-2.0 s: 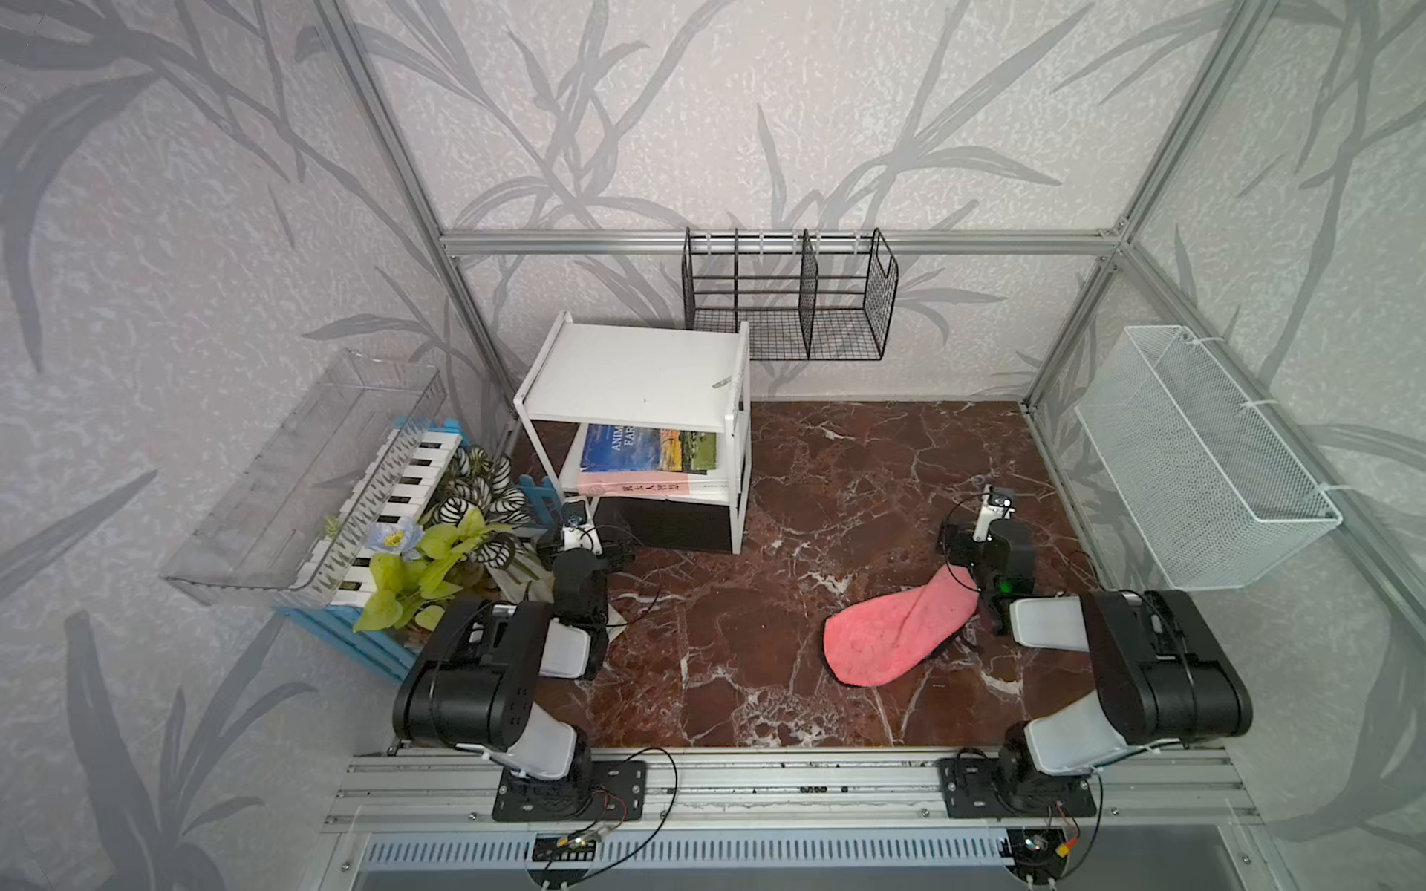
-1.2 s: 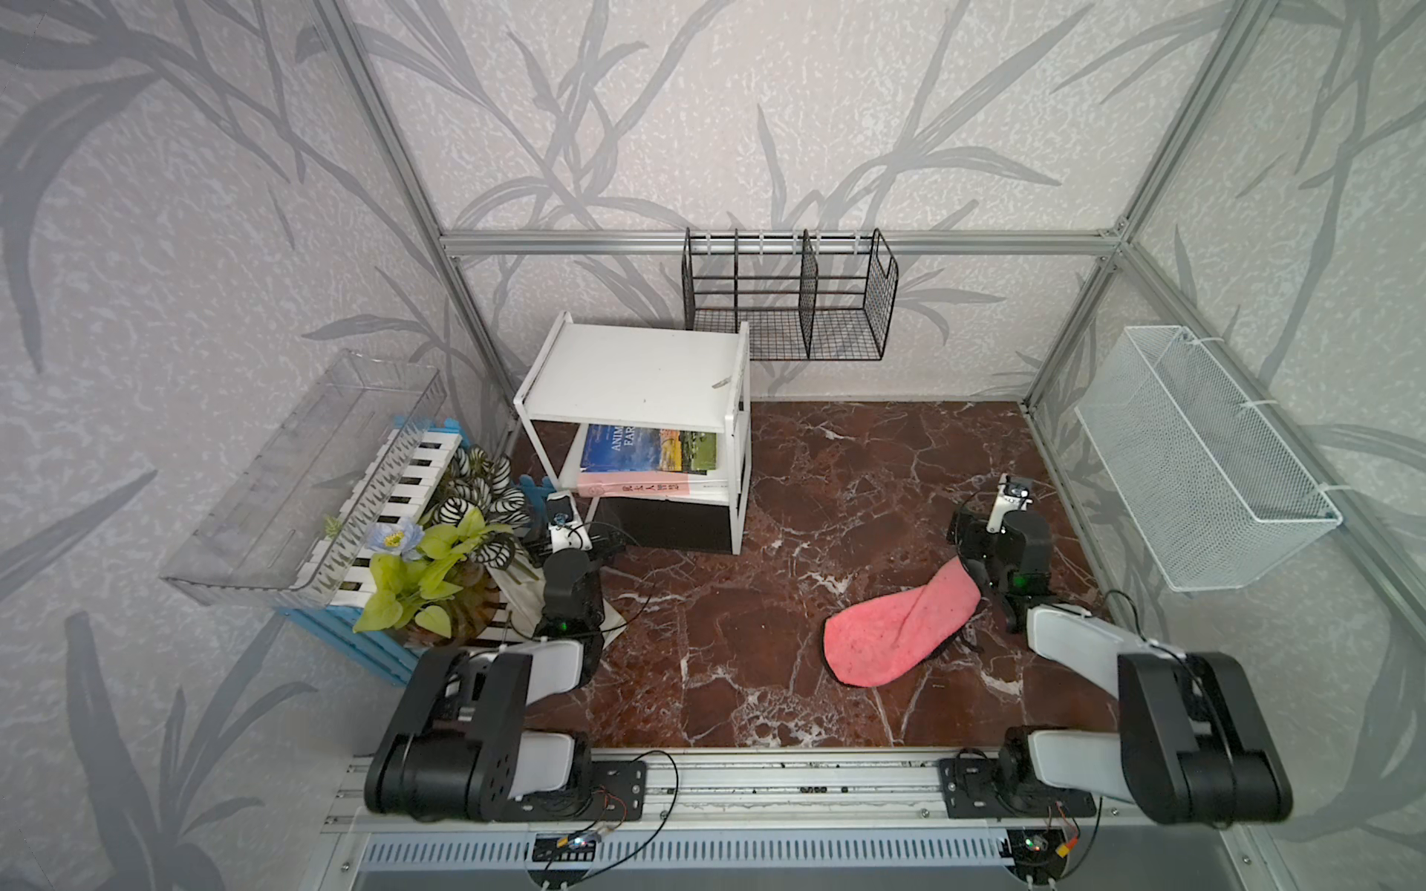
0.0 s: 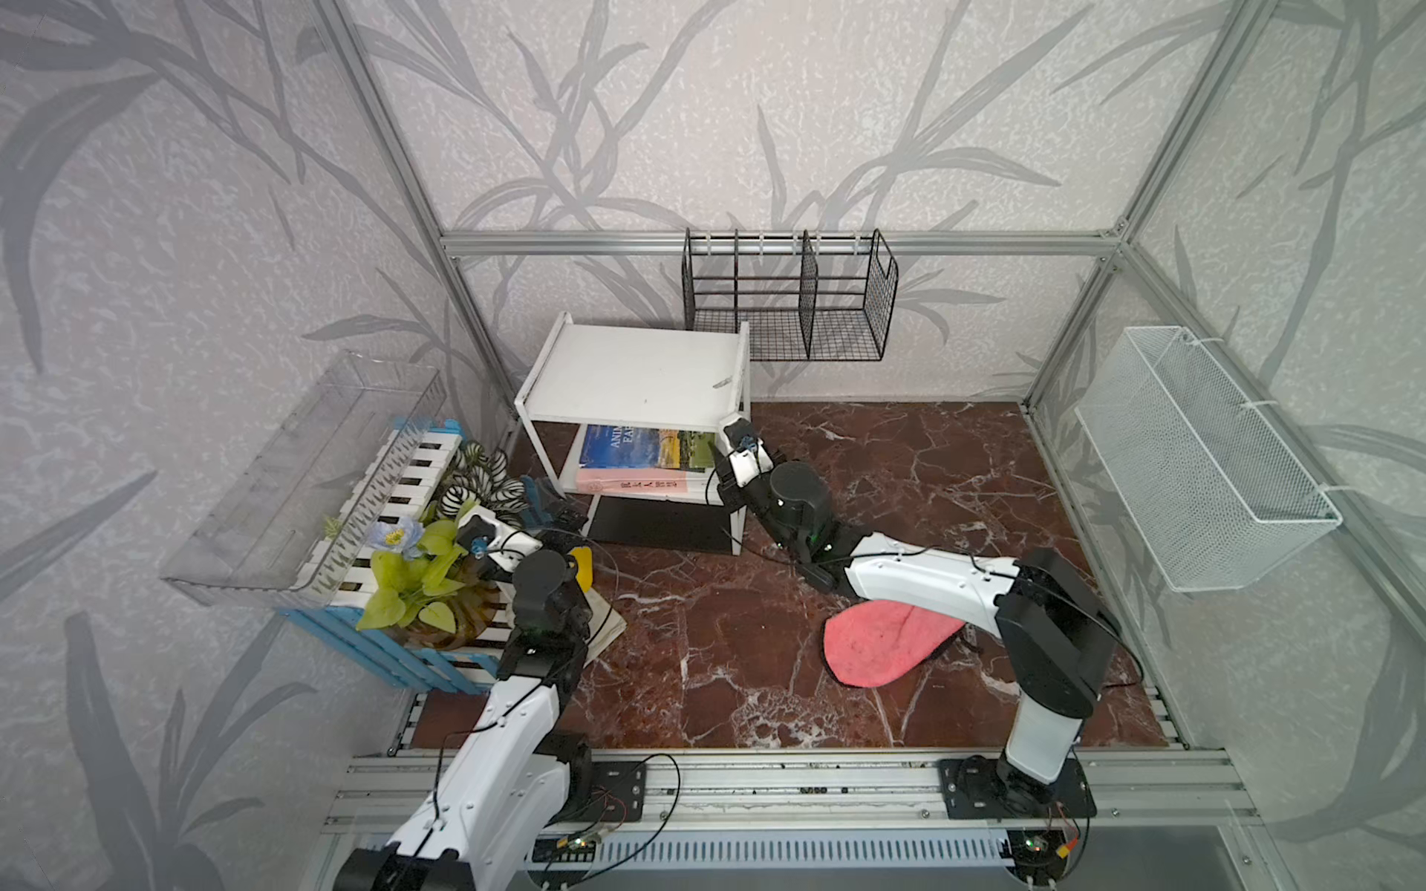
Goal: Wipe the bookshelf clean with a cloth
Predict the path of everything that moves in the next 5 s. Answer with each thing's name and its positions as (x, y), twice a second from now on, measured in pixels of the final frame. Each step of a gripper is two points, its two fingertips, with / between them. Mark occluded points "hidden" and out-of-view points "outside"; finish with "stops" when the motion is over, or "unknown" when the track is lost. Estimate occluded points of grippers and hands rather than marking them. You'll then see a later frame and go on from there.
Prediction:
white bookshelf with books: (642, 430) (692, 440) (785, 448) (795, 444) (795, 436) stops
pink cleaning cloth: (900, 628) (900, 628) (900, 628) (900, 628) (900, 628) (899, 628) (894, 625) (890, 623) (877, 603) (854, 565) (840, 560)
robot's left gripper: (495, 524)/(544, 481) (538, 506)/(592, 487) (639, 493)/(681, 503) (685, 475)/(717, 486) (689, 454)/(714, 461) (638, 482)/(694, 482) (597, 521)/(644, 492) (618, 504)/(669, 486) (675, 474)/(705, 481) (704, 474)/(710, 477) (703, 472)/(709, 475)
robot's right gripper: (711, 442)/(732, 430) (770, 455)/(775, 453) (875, 462)/(881, 460) (882, 450)/(888, 448) (876, 457)/(885, 453) (897, 515)/(944, 518) (927, 606)/(974, 643) (916, 619)/(936, 637) (904, 571)/(906, 571) (876, 525)/(878, 525) (862, 552)/(863, 552)

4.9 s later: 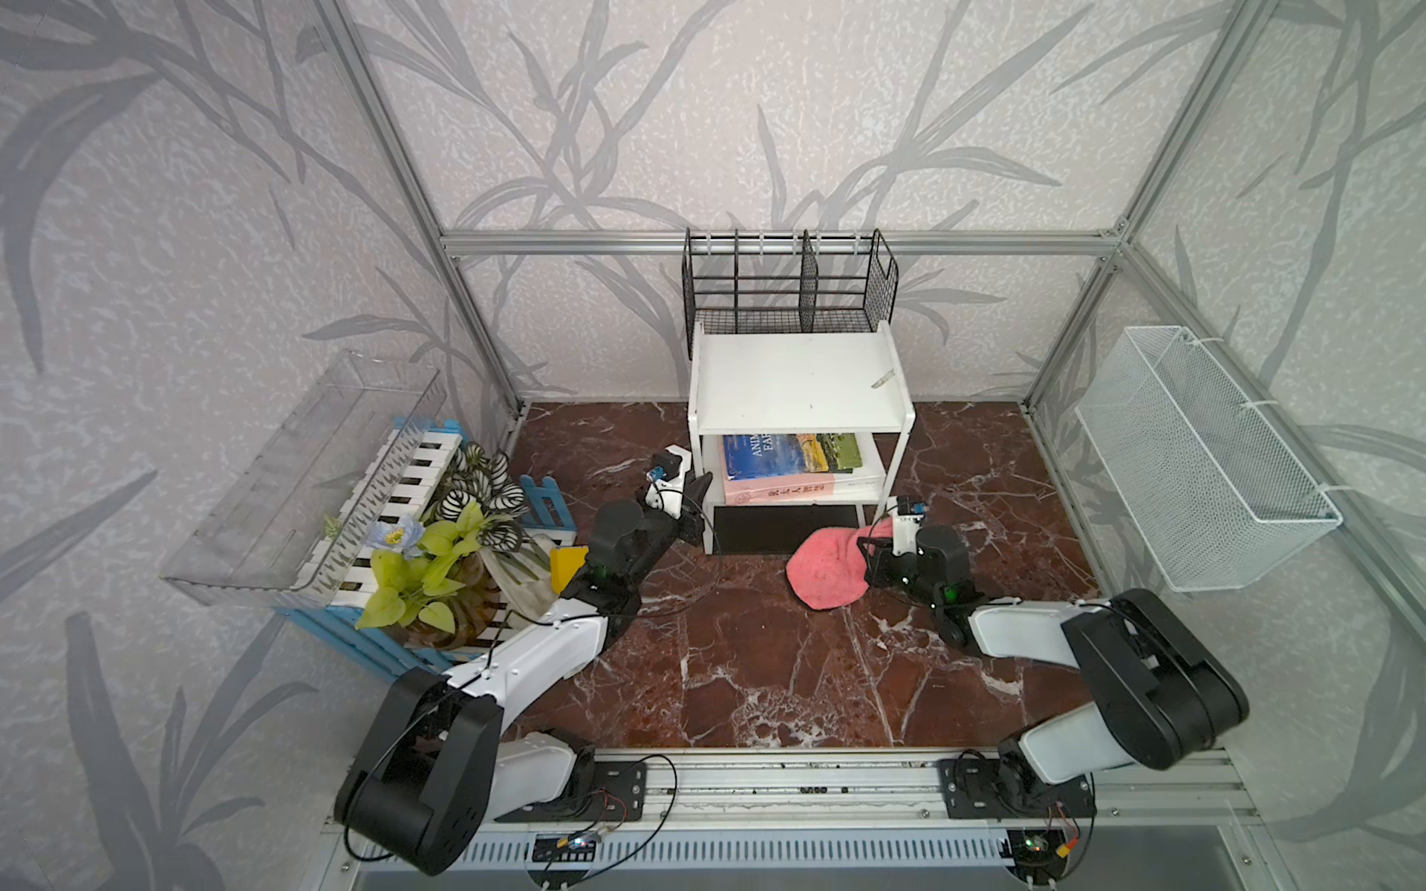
pink cleaning cloth: (838, 561) (851, 555) (857, 556) (858, 544) (798, 544) (747, 550) (717, 566) (720, 564) (743, 556) (771, 554) (807, 551)
robot's right gripper: (863, 540)/(864, 540) (877, 525)/(879, 525) (882, 537)/(884, 537) (881, 518)/(883, 518) (808, 516)/(810, 515) (742, 514)/(744, 512) (712, 532)/(713, 530) (720, 537)/(721, 536) (757, 535)/(758, 533) (775, 527)/(775, 525) (824, 511)/(825, 509)

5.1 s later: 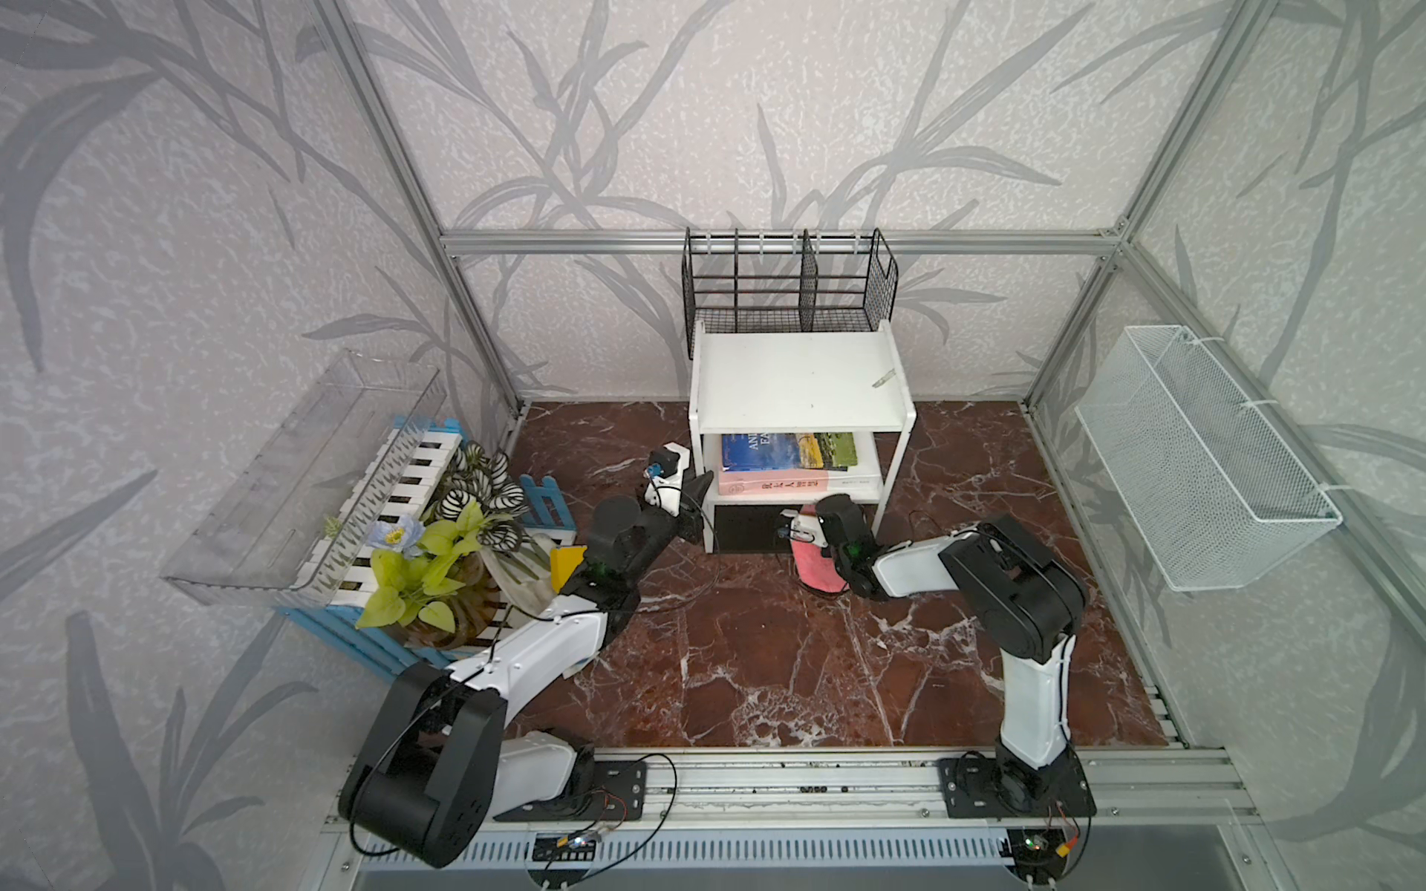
pink cleaning cloth: (820, 550) (760, 555) (802, 541) (775, 537) (795, 528) (827, 530) (766, 535) (774, 547) (770, 551) (779, 559) (806, 552)
robot's right gripper: (833, 510)/(834, 508) (762, 519)/(761, 517) (816, 501)/(816, 500) (763, 490)/(763, 488) (804, 484)/(804, 483) (827, 491)/(826, 489) (759, 494)/(759, 492) (782, 517)/(782, 515) (756, 516)/(756, 514) (767, 525)/(767, 523) (817, 536)/(818, 534)

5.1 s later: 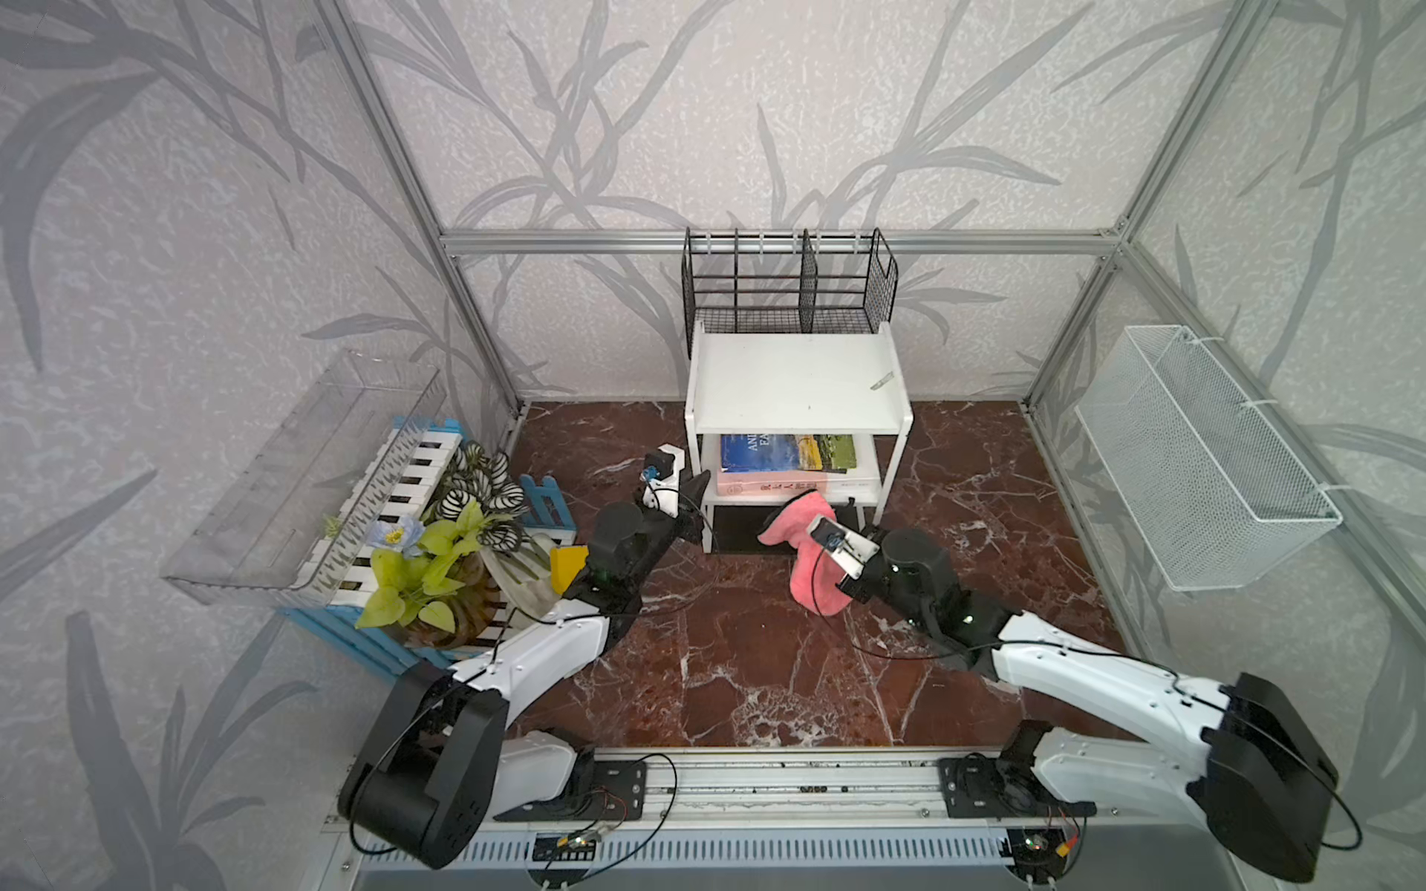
pink cleaning cloth: (811, 550) (891, 588) (902, 550) (889, 520) (892, 511) (901, 501) (889, 509) (871, 521) (863, 526) stops
robot's right gripper: (830, 535)/(831, 533) (919, 559)/(921, 559) (927, 515)/(927, 516) (904, 466)/(904, 467) (876, 516)/(876, 518) (891, 468)/(891, 469) (879, 486)/(880, 488) (875, 492)/(875, 493) (854, 468)/(854, 469) (851, 508)/(852, 510) (841, 506)/(842, 507)

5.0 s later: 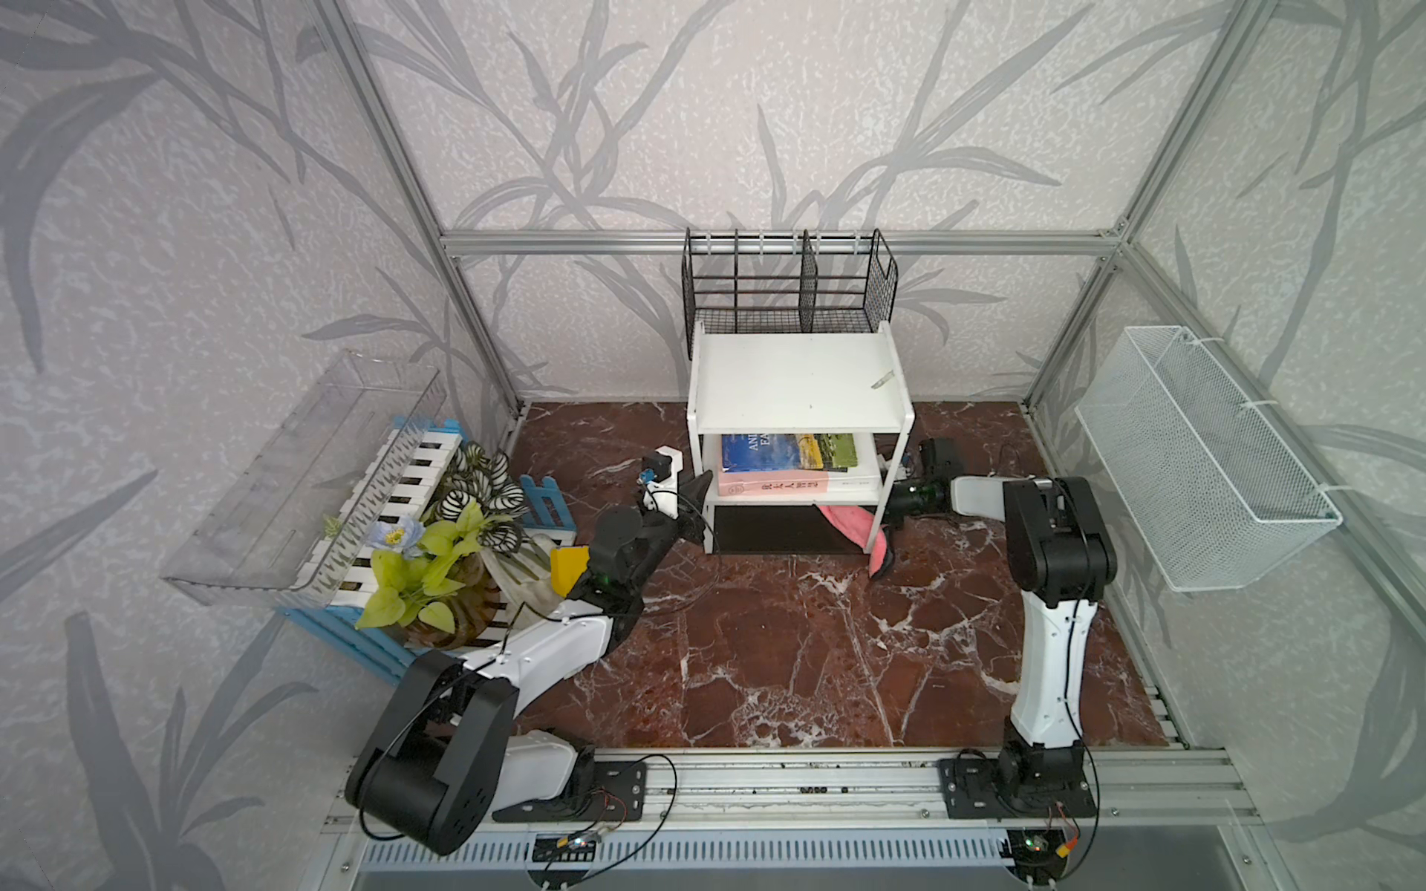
pink cleaning cloth: (860, 526) (855, 521) (850, 517) (846, 515) (857, 510) (876, 497) (878, 481) (880, 467) (894, 410) (897, 452) (901, 493)
robot's right gripper: (841, 506)/(842, 507) (821, 501)/(822, 502) (822, 487)/(823, 488) (823, 491)/(824, 492) (830, 492)/(830, 493) (865, 458)/(866, 459) (861, 450)/(861, 452) (863, 436)/(863, 437) (881, 358)/(881, 359) (903, 393)/(903, 394) (905, 489)/(906, 490)

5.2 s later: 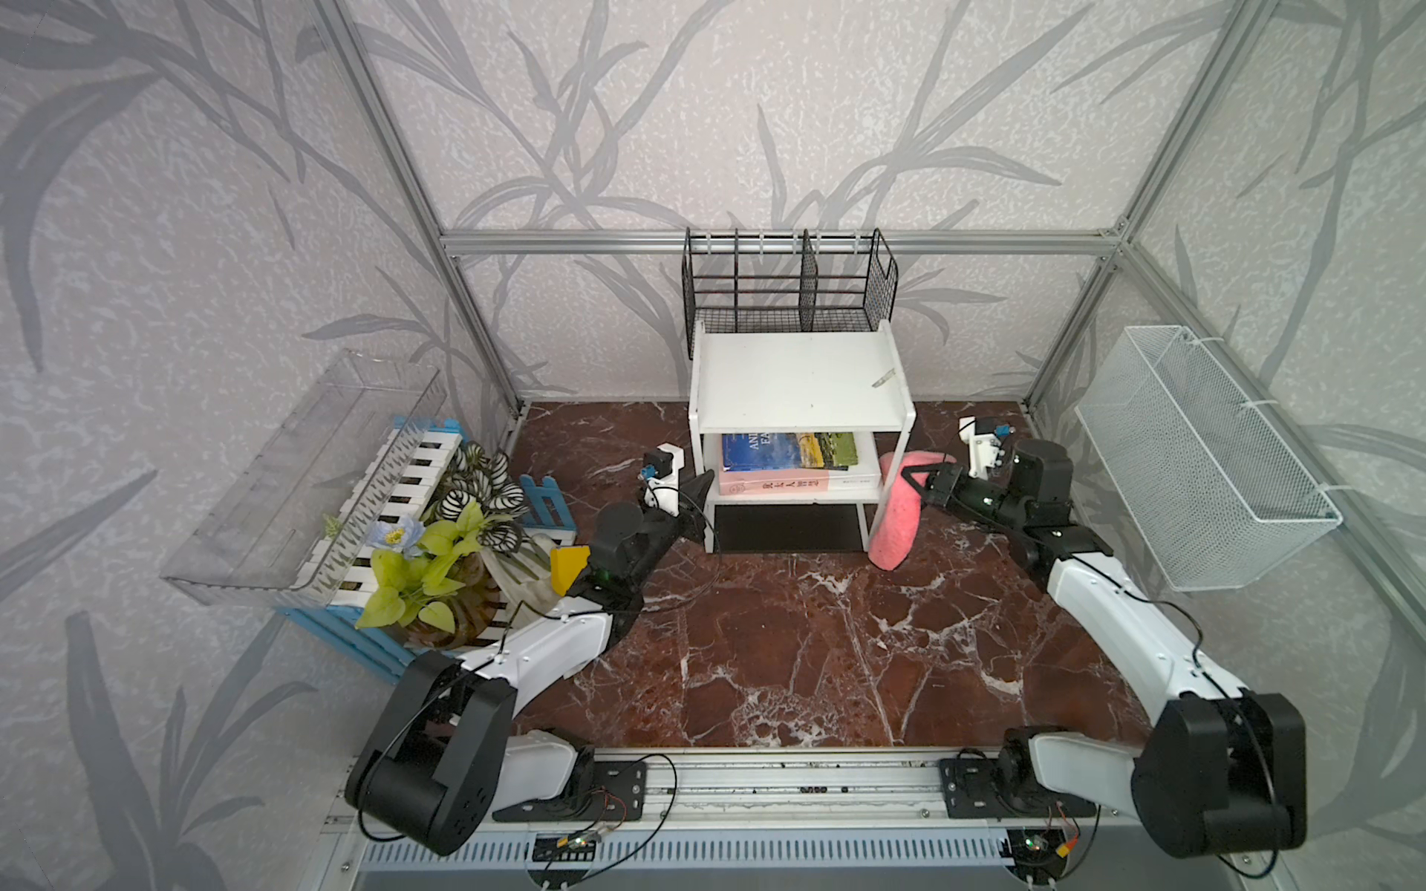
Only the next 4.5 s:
pink cleaning cloth: (902, 510) (904, 488) (890, 505) (920, 446) (914, 506) (911, 501) (915, 439) (898, 387) (830, 390) (816, 403)
robot's right gripper: (904, 472)/(905, 473) (914, 445)/(915, 446) (892, 492)/(893, 493) (926, 407)/(928, 408) (918, 481)/(919, 481) (904, 494)/(906, 494) (926, 409)/(928, 408) (880, 354)/(882, 354) (827, 346)/(829, 345) (755, 378)/(757, 377)

